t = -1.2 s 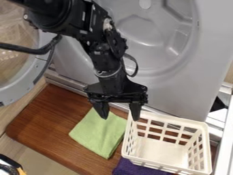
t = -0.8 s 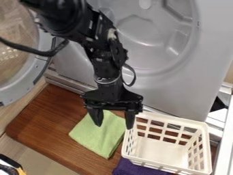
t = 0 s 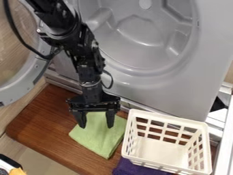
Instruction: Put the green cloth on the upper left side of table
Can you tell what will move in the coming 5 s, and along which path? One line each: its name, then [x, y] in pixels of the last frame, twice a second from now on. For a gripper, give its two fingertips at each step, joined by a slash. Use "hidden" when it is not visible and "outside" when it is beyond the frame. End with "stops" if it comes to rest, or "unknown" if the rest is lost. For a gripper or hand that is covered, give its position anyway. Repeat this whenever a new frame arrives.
green cloth: [100, 131] [100, 131] [100, 132] [99, 131] [96, 127] [79, 118] [67, 113] stops
black robot gripper: [83, 128]/[110, 128] [91, 127]/[116, 126] [94, 130]/[118, 130] [95, 133]/[118, 133] [90, 129]/[114, 127] [74, 120]/[96, 117] [63, 115]/[84, 111] [63, 115]/[84, 111] [62, 111]/[85, 107] [55, 105]/[80, 101] [45, 100]/[71, 95]

